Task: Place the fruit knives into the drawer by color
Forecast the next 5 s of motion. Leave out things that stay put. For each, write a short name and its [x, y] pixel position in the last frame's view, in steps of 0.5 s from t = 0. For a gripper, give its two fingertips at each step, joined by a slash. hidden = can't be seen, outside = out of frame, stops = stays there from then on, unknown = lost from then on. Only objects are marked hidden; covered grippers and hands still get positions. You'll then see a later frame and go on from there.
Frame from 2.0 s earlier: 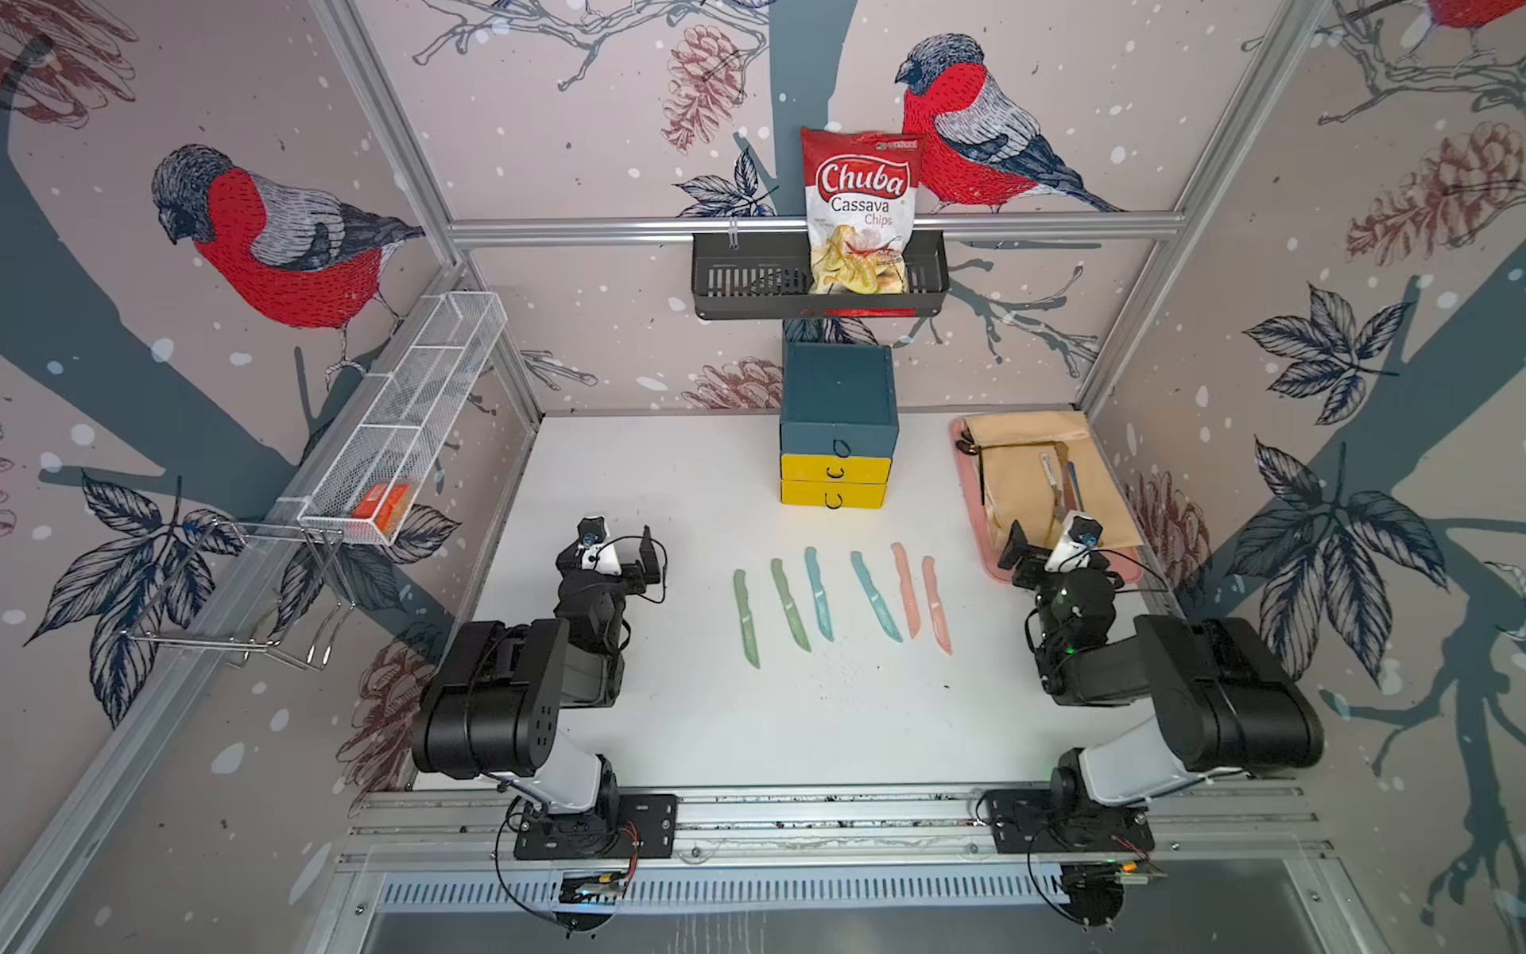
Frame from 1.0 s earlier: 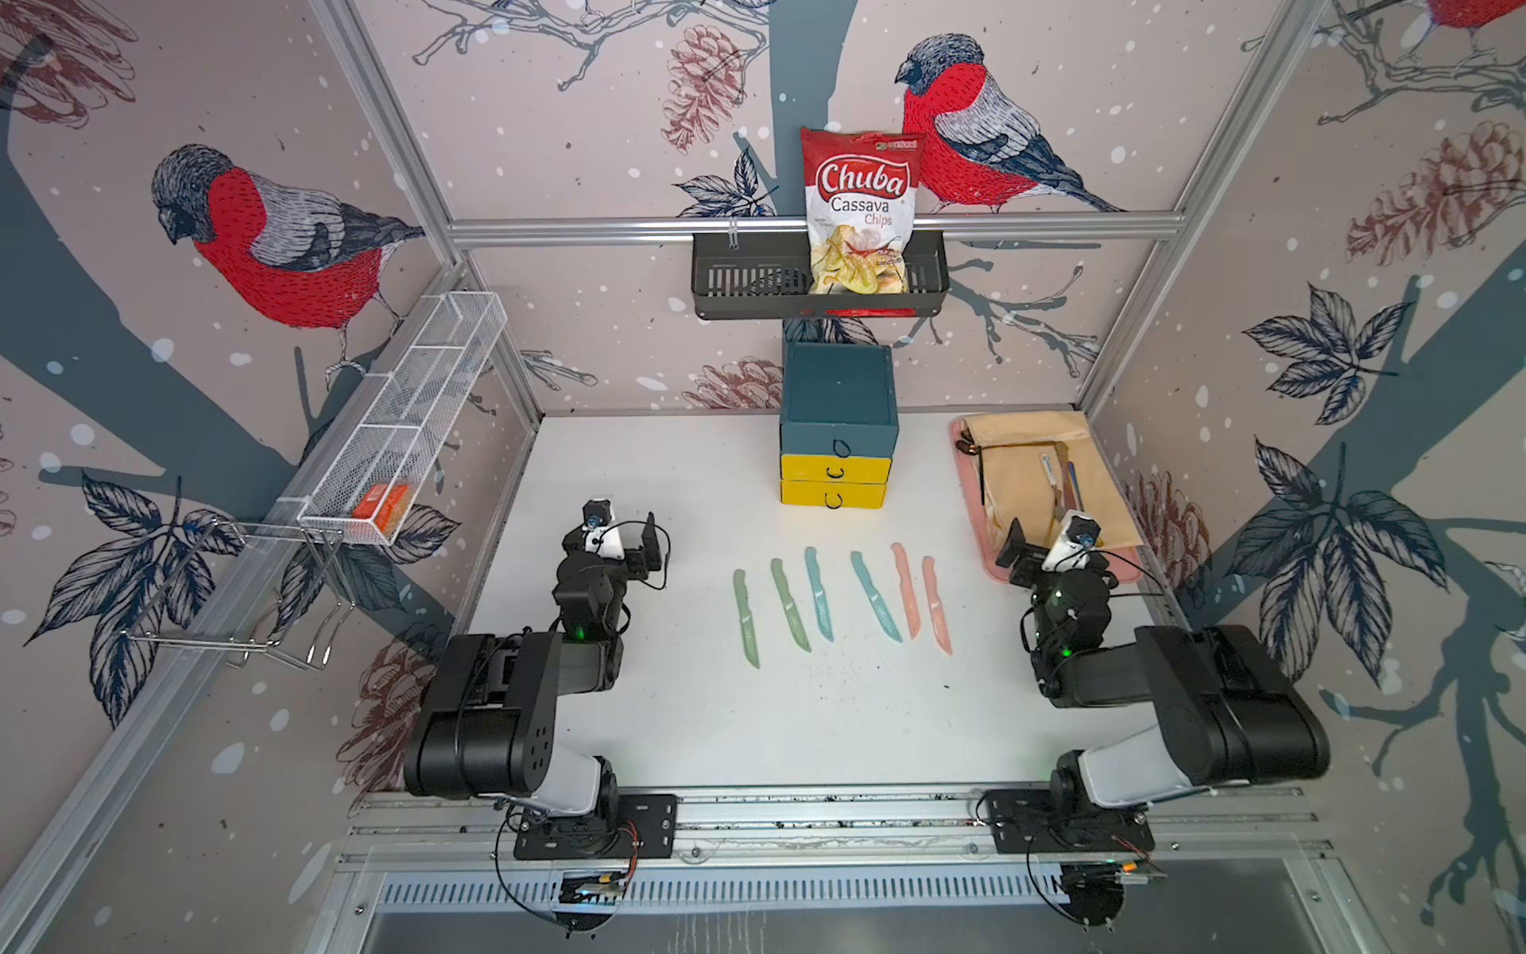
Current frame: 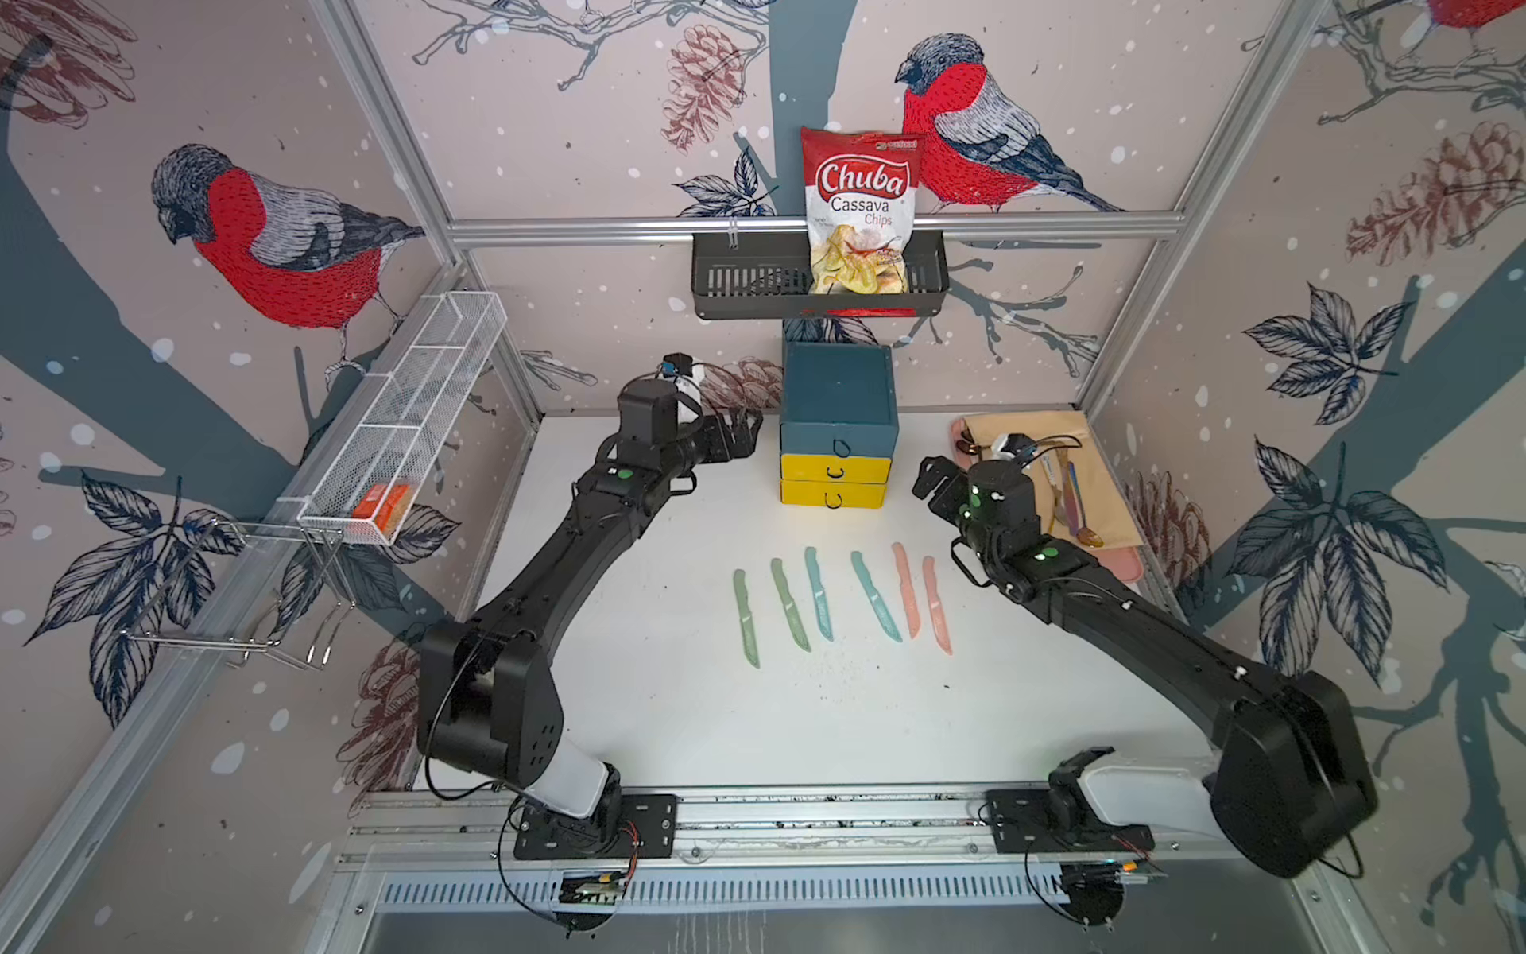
teal drawer: [839, 417] [839, 417] [839, 417] [839, 417] [839, 421] [839, 435] [839, 456] stops
robot's left gripper: [709, 421]/[759, 415] [761, 423]/[796, 405] [760, 431]/[794, 413] [758, 431]/[794, 415] [760, 430]/[795, 414] [761, 430]/[796, 414] [763, 430]/[797, 414] [761, 428]/[796, 410] [743, 449]/[786, 438] [742, 568]/[786, 562] [764, 598]/[808, 594]
robot's right gripper: [926, 461]/[973, 491] [889, 441]/[911, 481] [859, 447]/[867, 480] [841, 441]/[843, 460] [839, 441]/[839, 444] [840, 464]/[840, 468] [838, 493]/[839, 500] [862, 459]/[864, 493] [890, 473]/[924, 497] [916, 568]/[950, 575] [914, 589]/[940, 591]

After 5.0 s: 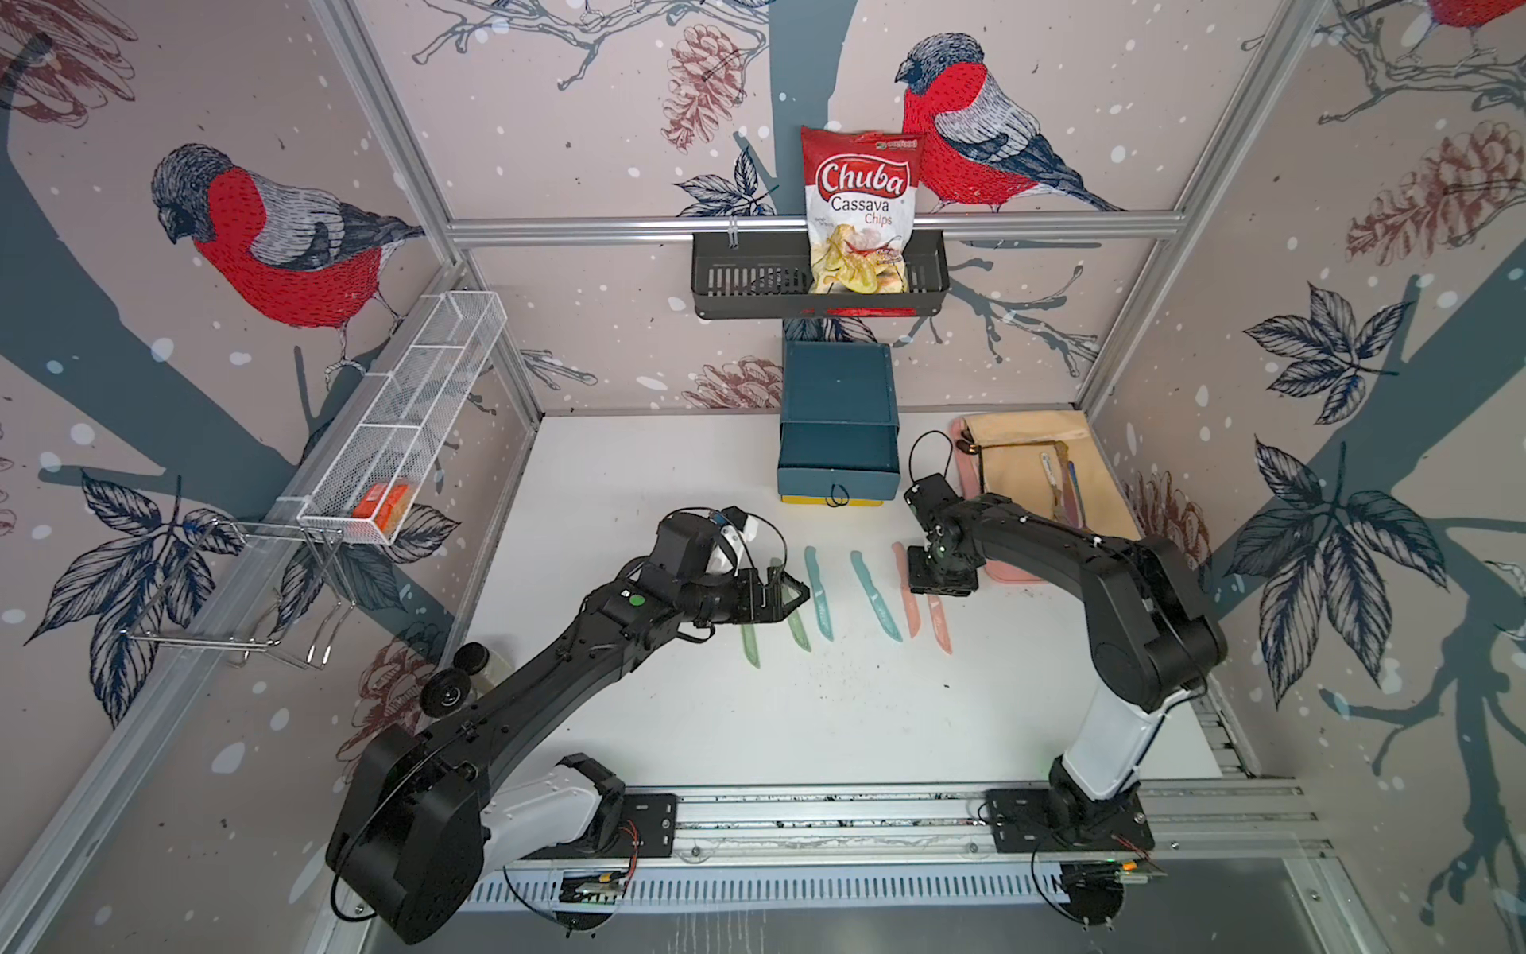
pink fruit knife: [937, 603] [935, 603] [934, 603] [932, 603] [934, 604] [943, 605] [948, 600] [951, 591] [951, 560] [955, 517] [931, 479]
robot's left gripper: [764, 598]/[808, 594] [765, 600]/[809, 596] [769, 599]/[812, 595] [771, 600]/[815, 596] [772, 601]/[815, 597] [773, 598]/[816, 594] [775, 595]/[818, 592] [777, 593]/[820, 590] [782, 582]/[824, 580] [783, 566]/[825, 565] [782, 559]/[824, 557]
robot's right gripper: [914, 589]/[940, 591] [918, 589]/[938, 590] [918, 591]/[932, 591] [919, 593]/[932, 592] [921, 594]/[930, 593] [930, 593]/[939, 593] [935, 581]/[945, 581] [938, 575]/[948, 576] [938, 543]/[948, 543] [941, 496]/[952, 498] [924, 446]/[935, 449]

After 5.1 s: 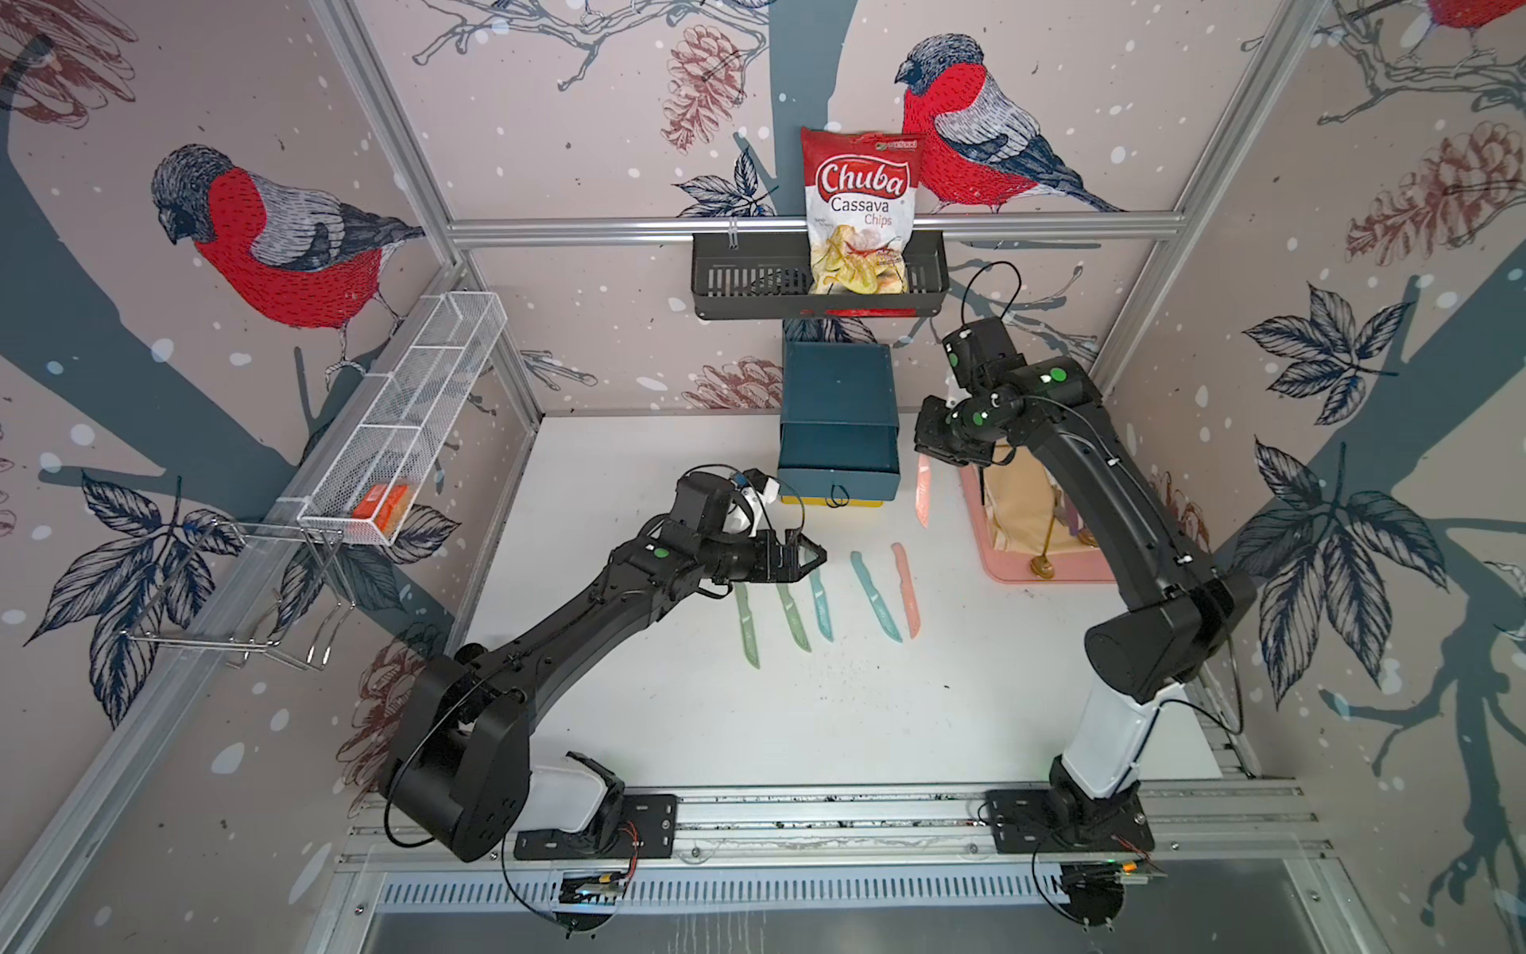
pink fruit knife: [925, 472] [897, 458] [869, 444] [852, 433] [845, 444] [843, 459] stops
robot's left gripper: [782, 558]/[825, 556] [783, 553]/[825, 552] [778, 552]/[821, 551] [771, 551]/[814, 550] [759, 552]/[802, 549] [757, 548]/[799, 546] [756, 554]/[797, 553] [791, 579]/[829, 579] [813, 578]/[847, 574] stops
robot's right gripper: [917, 446]/[927, 450] [899, 431]/[906, 439] [882, 430]/[883, 442] [863, 419]/[861, 430] [858, 421]/[854, 437] [860, 398]/[855, 419] [861, 408]/[874, 437] [887, 538]/[922, 553] [889, 584]/[921, 589] [898, 581]/[919, 584] [906, 590]/[917, 591]

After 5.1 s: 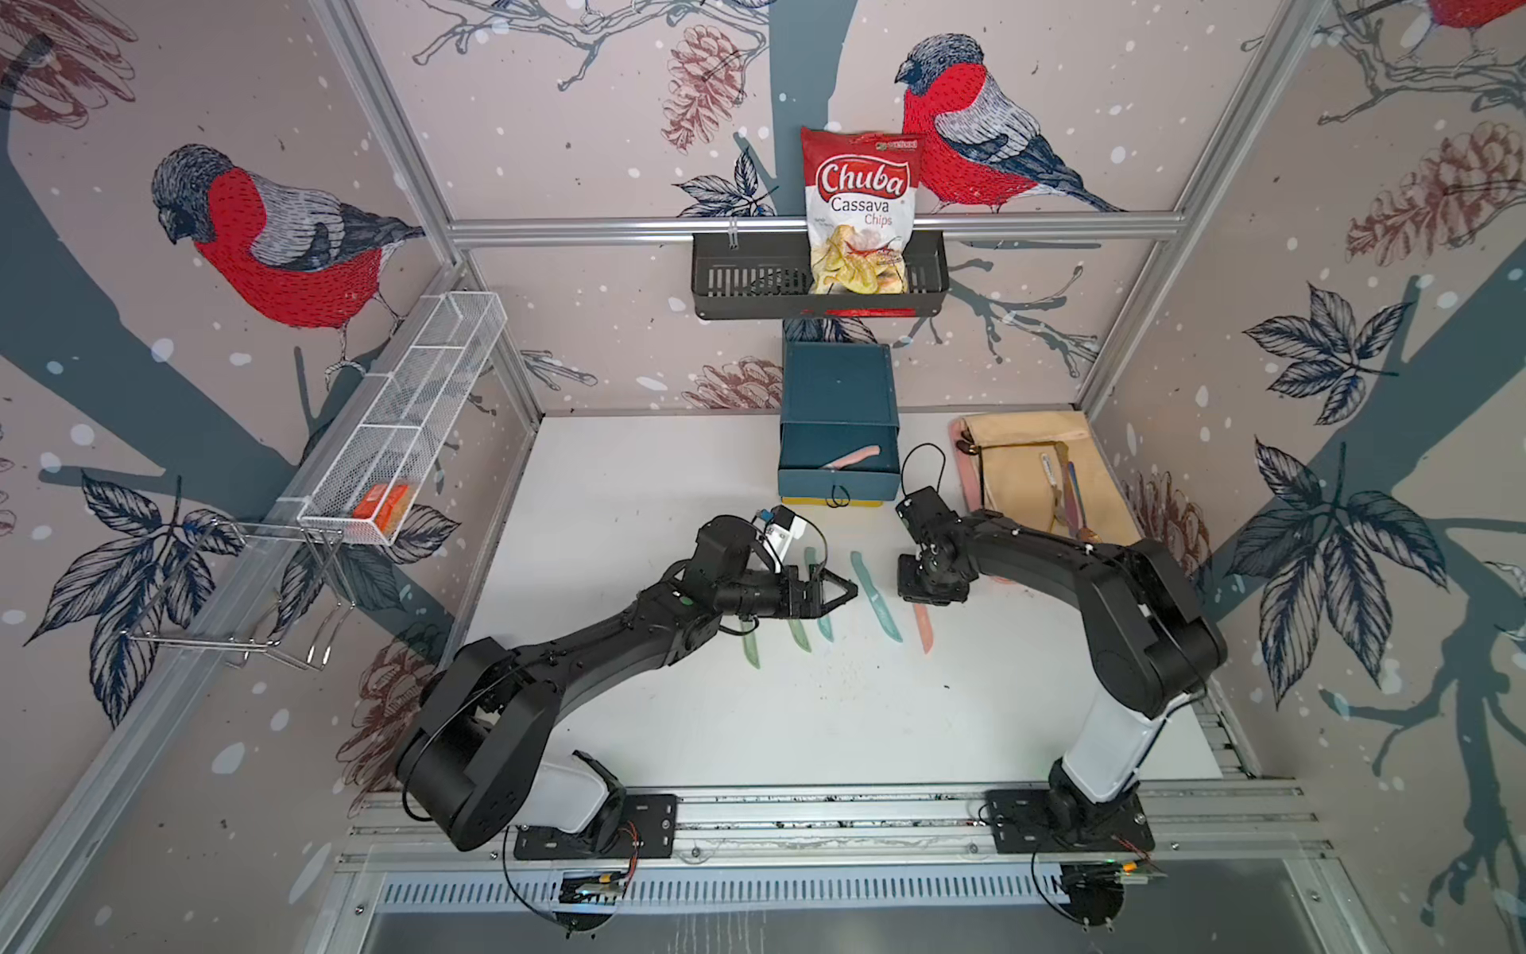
pink fruit knife: [920, 603] [939, 639] [939, 639] [941, 636] [942, 624] [942, 607] [942, 589] [942, 567] [935, 529] [896, 471] [856, 448]
robot's left gripper: [822, 594]/[856, 592] [828, 630]/[862, 629] [830, 626]/[864, 626] [836, 615]/[871, 616] [836, 614]/[871, 616] [838, 605]/[874, 608] [822, 571]/[859, 574] [816, 566]/[853, 570] [813, 552]/[852, 557] [785, 510]/[824, 512] [772, 504]/[809, 506]
robot's right gripper: [911, 598]/[921, 600] [926, 625]/[947, 627] [929, 629]/[941, 630] [932, 627]/[941, 628] [935, 609]/[944, 610] [938, 600]/[947, 601] [936, 577]/[945, 581] [945, 552]/[952, 560] [947, 518]/[950, 528] [906, 454]/[908, 464] [853, 434]/[854, 444]

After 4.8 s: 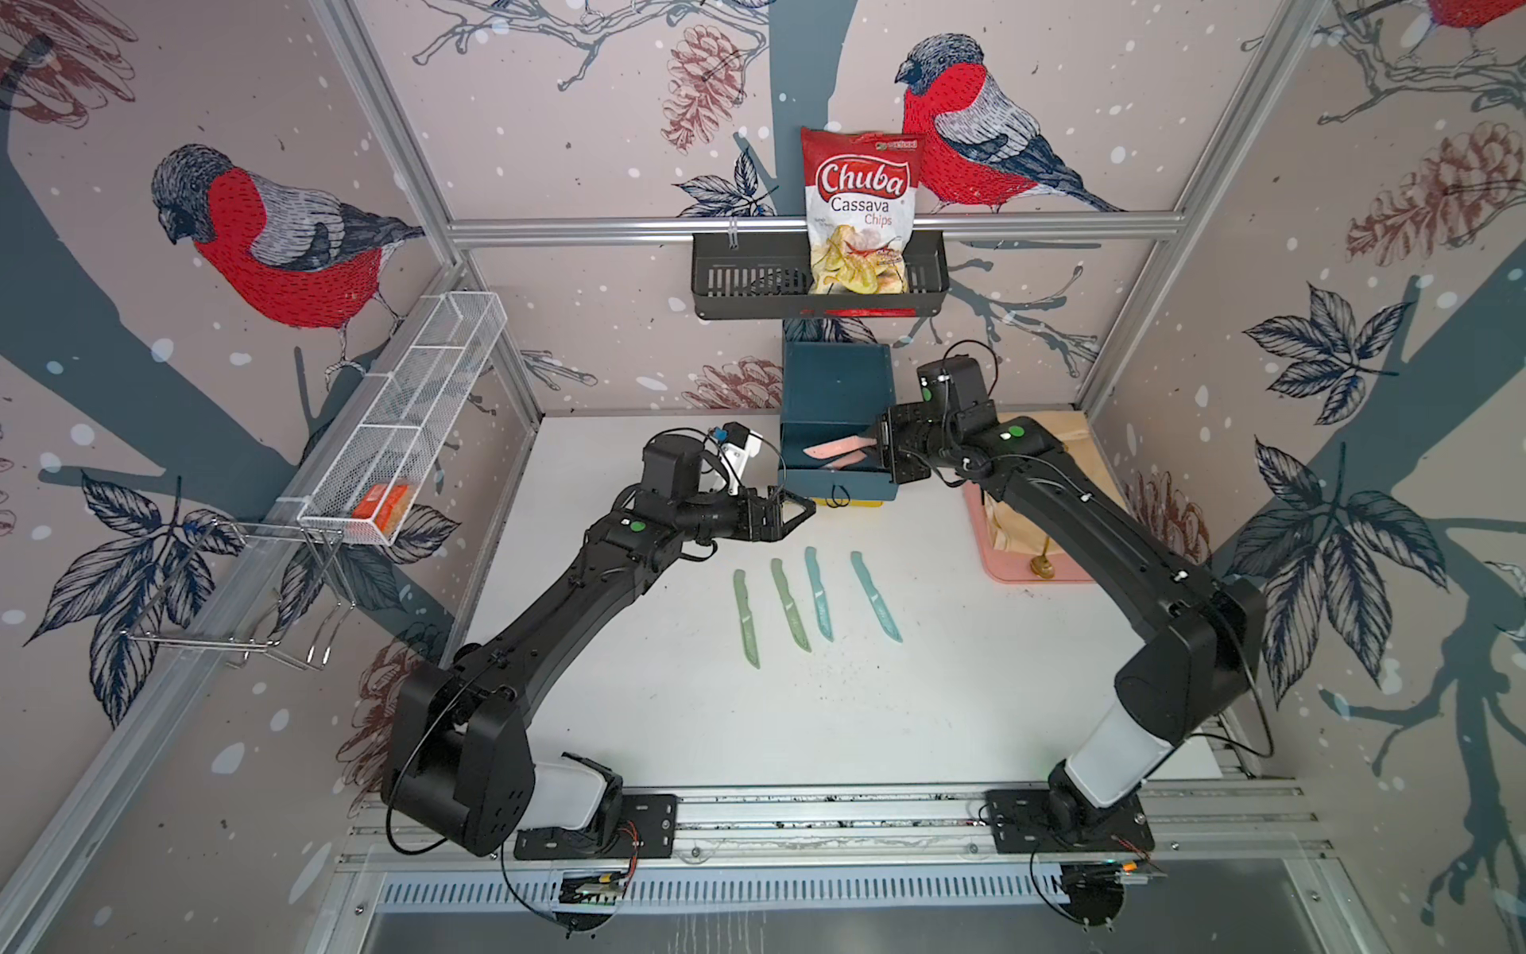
teal drawer: [839, 458] [839, 458] [839, 458] [839, 458] [839, 458] [839, 436] [839, 421] stops
yellow drawer: hidden hidden hidden hidden hidden [837, 451] [837, 451] [837, 451] [837, 451] [837, 460] [835, 484]
robot's left gripper: [775, 506]/[813, 507] [769, 506]/[806, 507] [765, 449]/[806, 446] [797, 394]/[798, 393] [815, 403]/[817, 403] stops
robot's right gripper: [862, 434]/[862, 444] [853, 415]/[853, 437] [867, 432]/[867, 434] [875, 504]/[876, 505] [874, 495]/[874, 496] [863, 470]/[863, 471] [850, 449]/[850, 450] [844, 466]/[844, 486] [834, 470]/[834, 474] [834, 489]/[834, 491] [831, 523]/[831, 525]

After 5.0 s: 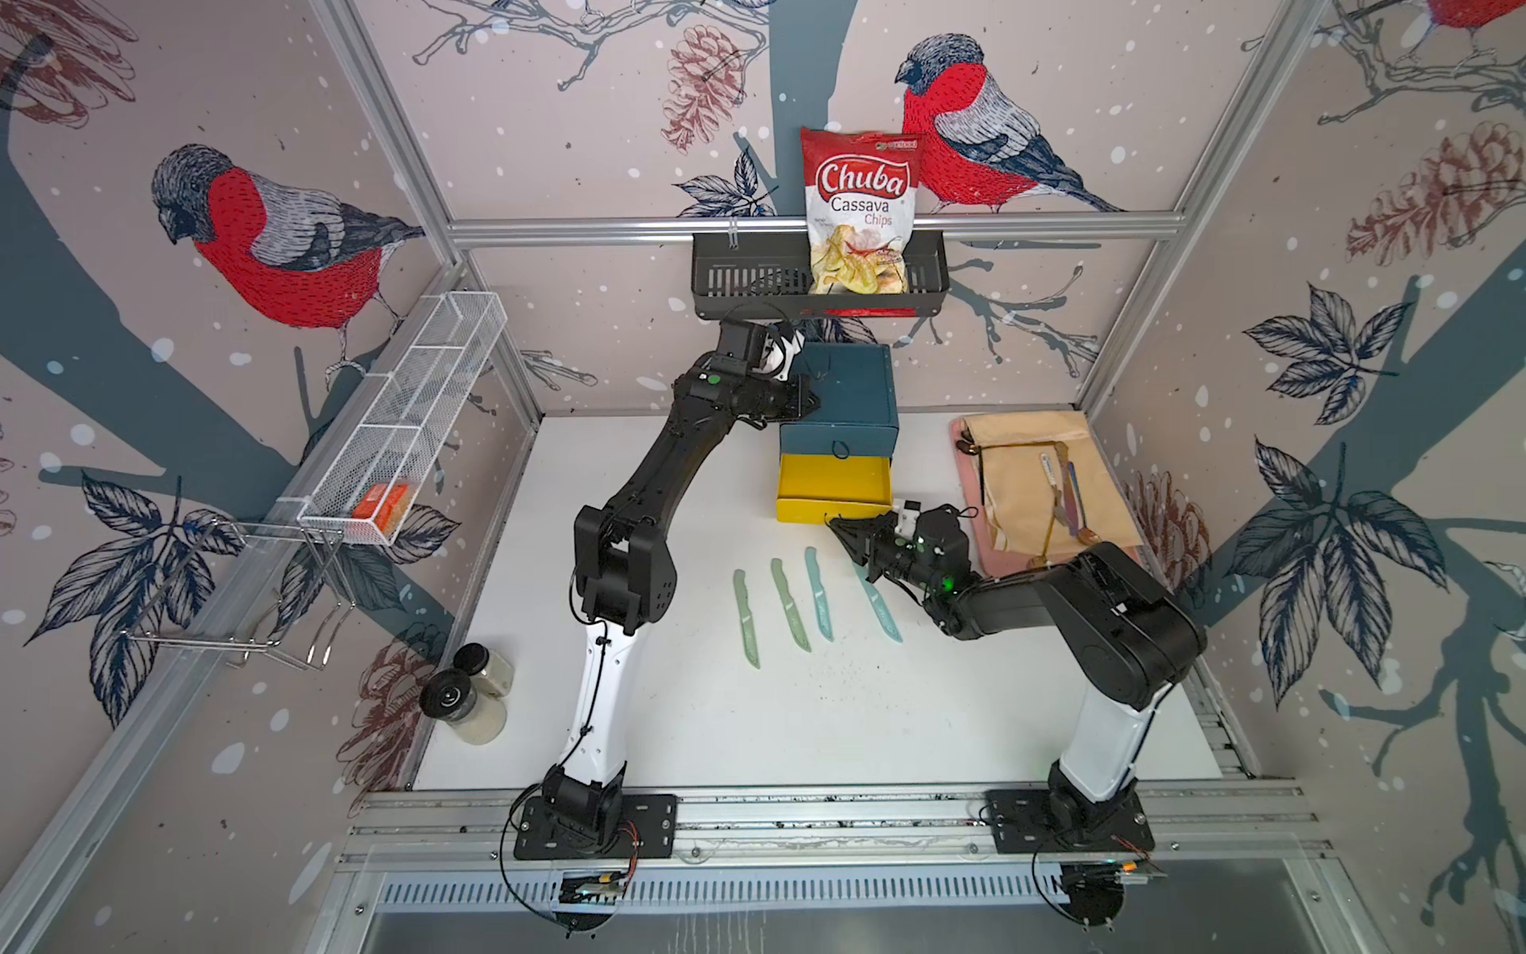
light blue fruit knife: [875, 596] [875, 596] [875, 596] [875, 596] [875, 596] [884, 603] [901, 630] [908, 642] stops
robot's left gripper: [817, 404]/[818, 403] [806, 403]/[827, 401] [787, 446]/[821, 441] [776, 517]/[813, 507] [776, 533]/[808, 522] [775, 536]/[807, 524] [775, 541]/[806, 529] [780, 566]/[806, 552] [801, 606]/[820, 592] [789, 622]/[818, 612] [782, 633]/[813, 622]
robot's right gripper: [831, 522]/[831, 524] [834, 503]/[834, 526] [834, 511]/[849, 528] [854, 565]/[881, 569] [856, 603]/[879, 601] [874, 612]/[891, 610] [898, 641]/[916, 639] [884, 619]/[910, 616] [891, 634]/[911, 631] stops

